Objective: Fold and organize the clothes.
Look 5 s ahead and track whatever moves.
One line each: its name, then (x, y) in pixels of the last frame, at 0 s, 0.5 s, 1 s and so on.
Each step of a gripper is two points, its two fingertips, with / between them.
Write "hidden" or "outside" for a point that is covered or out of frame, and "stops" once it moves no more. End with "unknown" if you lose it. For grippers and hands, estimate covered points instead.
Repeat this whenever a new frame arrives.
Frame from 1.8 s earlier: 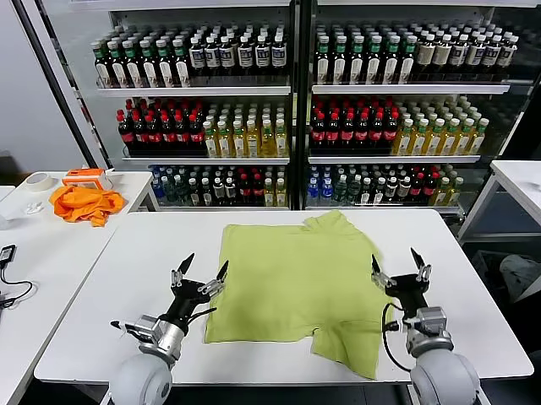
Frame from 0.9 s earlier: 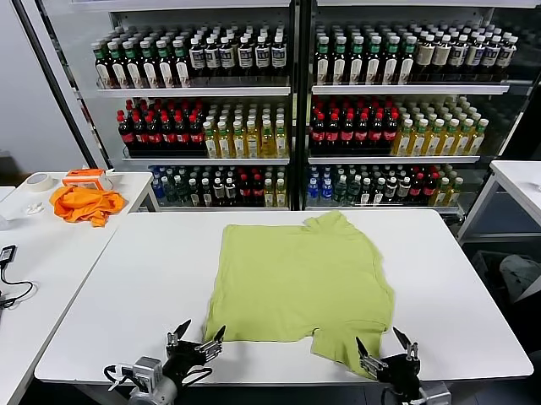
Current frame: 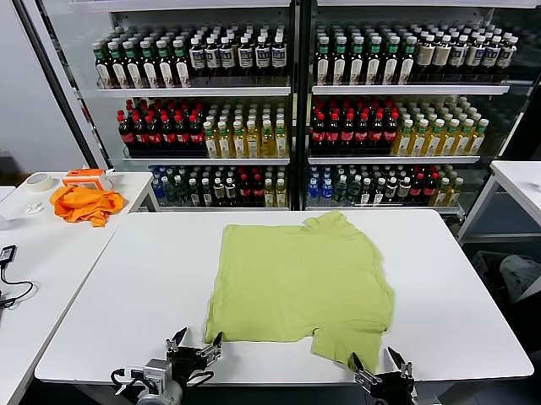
robot's left gripper: (191, 328)/(222, 332) (206, 331)/(218, 333) (210, 328)/(212, 329) (206, 335)/(208, 335) (204, 333)/(206, 334) (216, 306)/(218, 306) (223, 288)/(225, 288) (226, 284)/(228, 284) (224, 281)/(225, 281) (208, 274)/(221, 275) (203, 283)/(232, 288)
robot's right gripper: (380, 355)/(355, 359) (367, 358)/(362, 359) (365, 356)/(362, 356) (369, 367)/(366, 368) (370, 342)/(368, 342) (366, 311)/(364, 311) (363, 293)/(361, 294) (361, 295)/(359, 295) (361, 295)/(358, 296) (380, 294)/(360, 295) (399, 306)/(367, 308)

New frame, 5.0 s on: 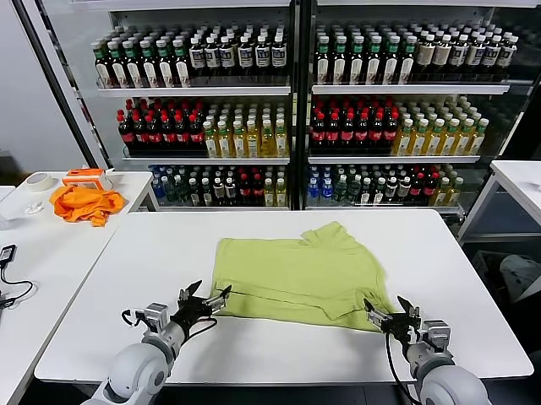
light green T-shirt: (302, 278) (302, 278) (304, 279) (302, 287) (298, 299) (294, 310) stops
robot's left gripper: (203, 283)/(232, 288) (206, 297)/(230, 300) (218, 301)/(224, 302) (217, 308)/(218, 308) (205, 323)/(207, 323) (199, 330)/(202, 331) (187, 311)/(210, 317) (190, 278)/(220, 284) (195, 262)/(223, 266) (190, 258)/(217, 262) (194, 260)/(221, 264)
robot's right gripper: (399, 306)/(367, 308) (394, 318)/(371, 318) (385, 321)/(381, 321) (383, 327)/(381, 328) (381, 349)/(378, 349) (384, 355)/(374, 357) (403, 317)/(370, 322) (379, 269)/(346, 272) (361, 248)/(332, 249) (349, 242)/(321, 243) (347, 247)/(322, 247)

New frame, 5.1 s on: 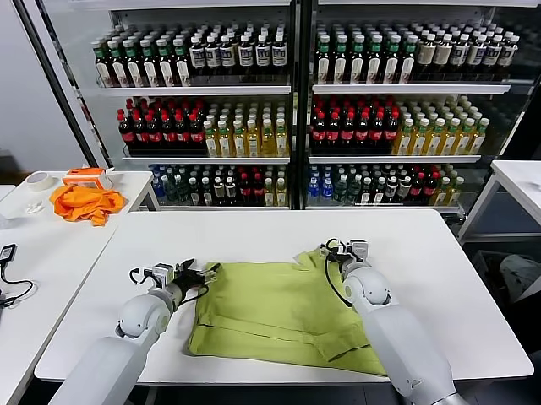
light green T-shirt: (292, 311) (292, 311) (291, 311) (291, 313) (290, 318) (290, 327) stops
robot's left gripper: (196, 259)/(220, 263) (209, 263)/(217, 265) (212, 261)/(213, 262) (210, 263)/(212, 264) (208, 279)/(210, 279) (206, 285)/(207, 286) (207, 292)/(208, 292) (207, 290)/(208, 291) (209, 301)/(210, 301) (198, 292)/(213, 296) (190, 304)/(221, 305)
robot's right gripper: (345, 248)/(323, 248) (333, 252)/(327, 251) (333, 247)/(331, 247) (343, 257)/(341, 257) (350, 279)/(347, 279) (358, 296)/(355, 297) (361, 301)/(358, 301) (365, 301)/(363, 301) (365, 309)/(361, 310) (384, 307)/(360, 311) (390, 309)/(355, 316)

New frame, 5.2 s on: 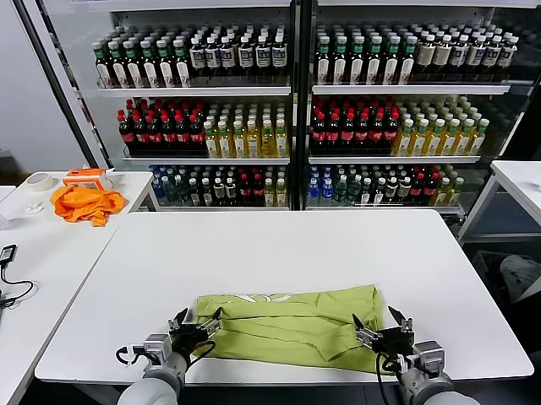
light green T-shirt: (292, 329) (279, 327) (266, 326) (226, 321) (202, 318) (218, 318) (225, 318) (226, 319) stops
robot's left gripper: (190, 308)/(221, 307) (203, 313)/(219, 312) (207, 307)/(209, 307) (131, 289)/(133, 289) (117, 273)/(120, 273) (196, 280)/(199, 281) (238, 284)/(241, 285) (253, 284)/(256, 285) (244, 279)/(264, 278) (185, 291)/(218, 292) (174, 307)/(208, 307)
robot's right gripper: (387, 311)/(353, 317) (388, 312)/(354, 318) (390, 309)/(356, 316) (390, 300)/(355, 307) (393, 299)/(358, 305) stops

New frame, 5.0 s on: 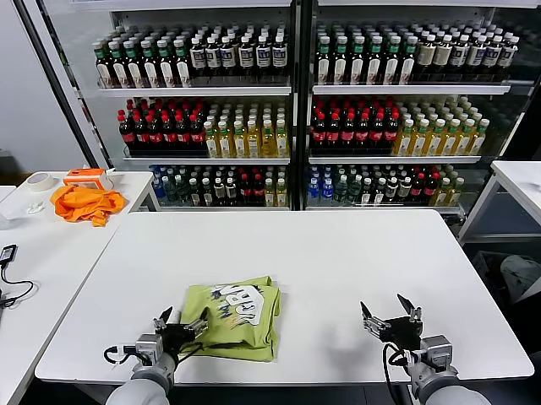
light green T-shirt: (230, 320) (232, 319) (222, 317) (165, 307) (126, 301) (177, 303) (227, 306) (243, 307) stops
robot's left gripper: (174, 307)/(208, 307) (189, 312)/(206, 313) (196, 305)/(198, 305) (122, 274)/(125, 274) (143, 270)/(145, 271) (241, 281)/(243, 282) (271, 278)/(274, 279) (238, 258)/(261, 264) (173, 250)/(209, 258) (160, 254)/(197, 261) (159, 256)/(196, 263)
robot's right gripper: (397, 298)/(361, 305) (394, 298)/(359, 305) (396, 297)/(361, 303) (394, 295)/(359, 302) (396, 295)/(360, 302) (402, 296)/(366, 302) (402, 295)/(366, 301) (382, 292)/(347, 297) (308, 306)/(277, 313) (287, 327)/(261, 332) (286, 328)/(277, 329)

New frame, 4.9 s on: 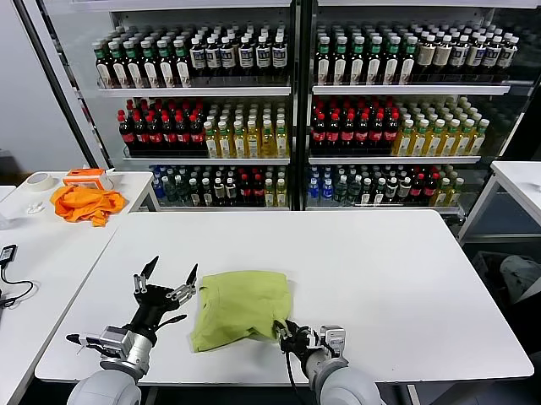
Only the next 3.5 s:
light green T-shirt: (242, 307) (258, 306) (298, 300) (321, 306) stops
robot's left gripper: (159, 256)/(196, 263) (158, 257)/(195, 264) (166, 259)/(202, 266) (177, 261)/(212, 270) (184, 255)/(219, 265) (193, 246)/(227, 256) (200, 236)/(234, 248) (199, 228)/(233, 239)
robot's right gripper: (286, 329)/(274, 330) (302, 304)/(300, 304) (350, 296)/(347, 296) (365, 321)/(362, 322) (393, 300)/(369, 302) (431, 261)/(393, 264) (449, 246)/(412, 249) (451, 242)/(414, 246)

